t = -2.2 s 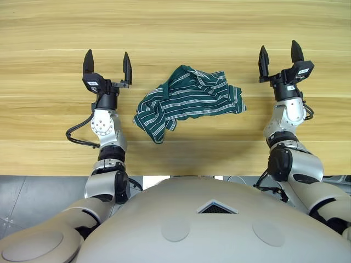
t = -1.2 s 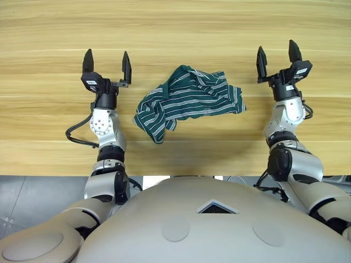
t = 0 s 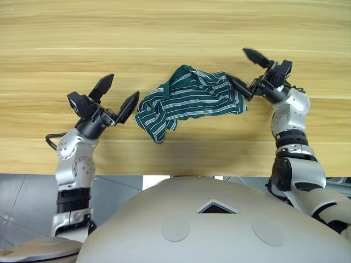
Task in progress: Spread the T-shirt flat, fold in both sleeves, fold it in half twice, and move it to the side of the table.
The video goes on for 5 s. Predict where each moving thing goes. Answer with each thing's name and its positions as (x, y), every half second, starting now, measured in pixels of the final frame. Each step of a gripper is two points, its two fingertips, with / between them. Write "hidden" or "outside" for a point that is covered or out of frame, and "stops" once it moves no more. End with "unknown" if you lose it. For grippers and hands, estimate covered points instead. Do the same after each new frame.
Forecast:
green striped T-shirt: (186, 100) (186, 100) (186, 100) (186, 99) (187, 99) (188, 100) (187, 99) (196, 57) (204, 16) (202, 12) (193, 48)
left gripper: (114, 74)/(138, 91) (132, 97)/(159, 115) (133, 94)/(159, 113) (132, 93)/(157, 112) (137, 98)/(153, 110) (146, 103)/(152, 109) (143, 103)/(146, 105) outside outside outside outside
right gripper: (226, 75)/(243, 49) (207, 90)/(215, 66) (205, 93)/(209, 75) (209, 82)/(211, 77) (206, 84)/(208, 81) (206, 85)/(209, 82) (208, 84)/(211, 81) outside outside outside outside

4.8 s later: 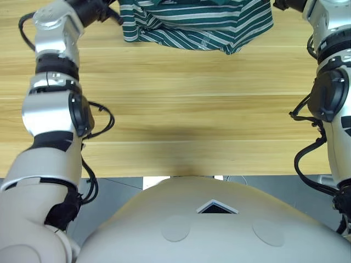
green striped T-shirt: (196, 22) (189, 87) (188, 106) (187, 106) (186, 97) (187, 87) (187, 87) (191, 85) (195, 84) stops
left gripper: outside (134, 123)/(137, 126) (140, 152)/(141, 164) (121, 134)/(127, 146) (110, 127)/(120, 129) (115, 118)/(124, 117) (123, 111)/(130, 110) (145, 109)/(149, 109) (176, 111)/(182, 114) (176, 108)/(188, 115) (169, 113)/(181, 120)
right gripper: outside (256, 120)/(256, 116) (258, 138)/(259, 123) (218, 102)/(218, 84) (177, 92)/(180, 76) (177, 80)/(182, 64) (176, 76)/(181, 57) (197, 81)/(203, 61) (233, 93)/(244, 78) (251, 99)/(267, 93) (247, 98)/(258, 94)

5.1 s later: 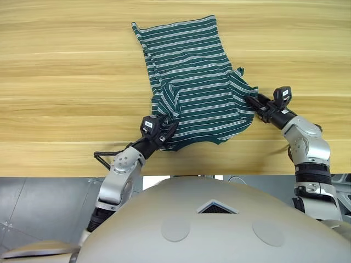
green striped T-shirt: (195, 84) (194, 84) (190, 84) (188, 85) (188, 88) (187, 91) (186, 93) (185, 94) (186, 101) (193, 116) (191, 90)
left gripper: (167, 115)/(178, 122) (167, 115)/(178, 122) (168, 116)/(179, 124) (153, 117)/(165, 127) (126, 118)/(139, 131) (100, 118)/(114, 134) (123, 125)/(131, 136) (145, 132)/(148, 138) (160, 140)/(158, 144) (147, 137)/(145, 144) (149, 68)/(151, 72)
right gripper: (245, 97)/(254, 93) (241, 88)/(247, 86) (221, 100)/(226, 97) (221, 111)/(224, 104) (231, 117)/(232, 104) (240, 122)/(240, 105) (233, 125)/(232, 112) (226, 127)/(224, 119) (226, 133)/(223, 129) (248, 135)/(245, 129) (236, 69)/(236, 64)

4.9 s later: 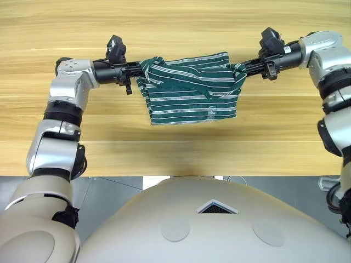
green striped T-shirt: (191, 90) (190, 88) (189, 88) (189, 89) (181, 102) (193, 113) (198, 118) (198, 118) (197, 115) (196, 109) (195, 100)
left gripper: (150, 66)/(150, 70) (148, 73)/(152, 80) (99, 58)/(114, 59) (78, 49)/(111, 53) (85, 48)/(120, 54) (91, 47)/(126, 56) (94, 49)/(128, 58) (95, 52)/(128, 60) (98, 54)/(130, 62) (104, 54)/(137, 64) (184, 66)/(218, 93)
right gripper: (238, 71)/(237, 67) (228, 58)/(231, 51) (239, 62)/(254, 41) (163, 110)/(174, 82) (167, 135)/(171, 105) (204, 121)/(207, 91) (208, 103)/(213, 73) (190, 84)/(199, 53) (185, 84)/(196, 55) (201, 116)/(210, 91) (205, 94)/(216, 62)

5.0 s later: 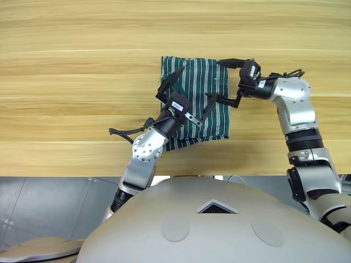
green striped T-shirt: (195, 100) (195, 100) (189, 102) (188, 102) (187, 101) (185, 100) (186, 100) (185, 104) (191, 110) (193, 110) (195, 107)
left gripper: (184, 66)/(218, 93) (166, 93)/(190, 113) (129, 97)/(161, 112) (114, 94)/(145, 112) (136, 100)/(148, 121) (157, 106)/(150, 130) (167, 120)/(157, 133) (163, 129)/(159, 134) (167, 116)/(165, 120) (168, 102)/(167, 107) (165, 89)/(167, 98)
right gripper: (205, 94)/(216, 62) (214, 100)/(228, 70) (225, 119)/(235, 90) (218, 136)/(220, 107) (217, 134)/(217, 107) (215, 131)/(213, 106) (213, 130)/(207, 118) (212, 131)/(209, 127) (225, 121)/(223, 115) (227, 108)/(227, 104) (226, 97)/(227, 90)

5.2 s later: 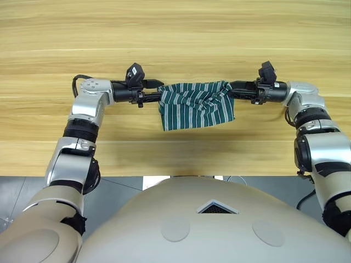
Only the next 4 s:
green striped T-shirt: (196, 105) (196, 105) (196, 105) (196, 104) (232, 94) (293, 80) (306, 77) stops
left gripper: (164, 84)/(166, 96) (119, 80)/(133, 88) (97, 54)/(125, 68) (98, 40)/(132, 57) (104, 45)/(138, 63) (106, 49)/(140, 68) (99, 47)/(135, 63) (91, 45)/(129, 57) (86, 43)/(125, 53)
right gripper: (227, 93)/(228, 84) (231, 73)/(239, 66) (209, 108)/(210, 94) (186, 119)/(185, 104) (220, 94)/(227, 82) (283, 71)/(300, 63) (288, 56)/(308, 49) (279, 41)/(299, 36) (273, 33)/(294, 28)

